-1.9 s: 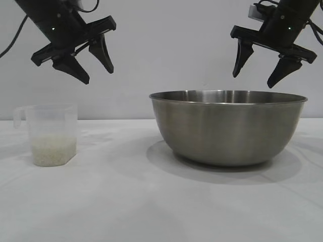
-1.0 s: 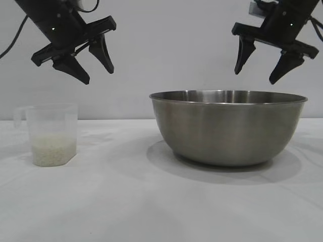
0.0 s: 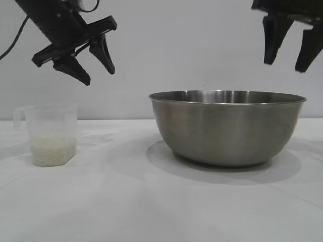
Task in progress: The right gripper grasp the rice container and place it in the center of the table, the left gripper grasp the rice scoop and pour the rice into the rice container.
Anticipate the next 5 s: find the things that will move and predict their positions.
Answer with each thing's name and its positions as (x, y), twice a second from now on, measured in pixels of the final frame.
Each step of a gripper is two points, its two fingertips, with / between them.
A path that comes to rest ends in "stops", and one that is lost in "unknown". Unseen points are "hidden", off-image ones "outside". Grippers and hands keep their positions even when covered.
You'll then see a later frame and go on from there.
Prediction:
stainless steel bowl: (228, 127) (228, 127) (223, 127) (190, 119) (175, 127) (165, 132) stops
right gripper: (269, 64)/(300, 72) (261, 97)/(295, 104) (269, 122)/(284, 126) (244, 112)/(253, 116) (232, 122)/(244, 126) (218, 115)/(245, 121) (229, 70)/(276, 77) outside outside outside outside

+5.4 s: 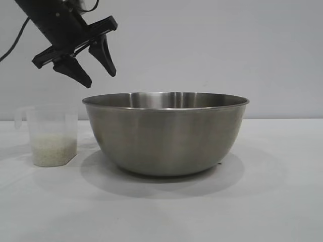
left gripper: (89, 87)/(114, 75) (85, 58)/(109, 49) outside outside outside outside outside outside outside outside (7, 118)/(2, 95)

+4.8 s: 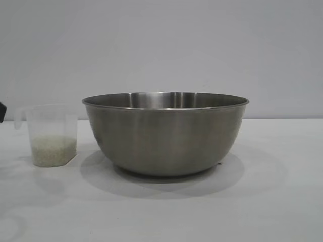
clear plastic measuring cup: (51, 134) (51, 134) (51, 134) (51, 134) (53, 134) (79, 88) (104, 42) (122, 20) (133, 33) (132, 51) (131, 64)
left gripper: (4, 114)/(0, 92) (10, 123)/(4, 99) (19, 127)/(15, 107) (37, 118)/(21, 111) (44, 119)/(33, 115) (67, 78)/(61, 70) (90, 37)/(89, 25) (119, 3)/(118, 0) (154, 6)/(152, 1) (161, 26)/(163, 20) (163, 46)/(165, 40)

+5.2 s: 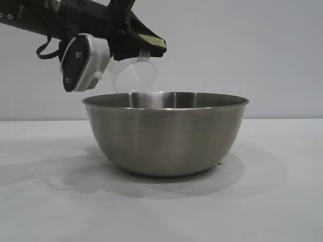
clear plastic measuring cup: (131, 68) (134, 63) (138, 49) (125, 37) (80, 53) (53, 95) (51, 115) (49, 129) (58, 128) stops
left gripper: (163, 53)/(166, 46) (166, 47)/(169, 40) (162, 28)/(162, 21) (137, 20)/(134, 13) (91, 49)/(84, 44) (66, 84)/(58, 80) (59, 105)/(50, 101) (51, 121)/(42, 118) (36, 131)/(23, 116) (25, 100)/(7, 74) outside

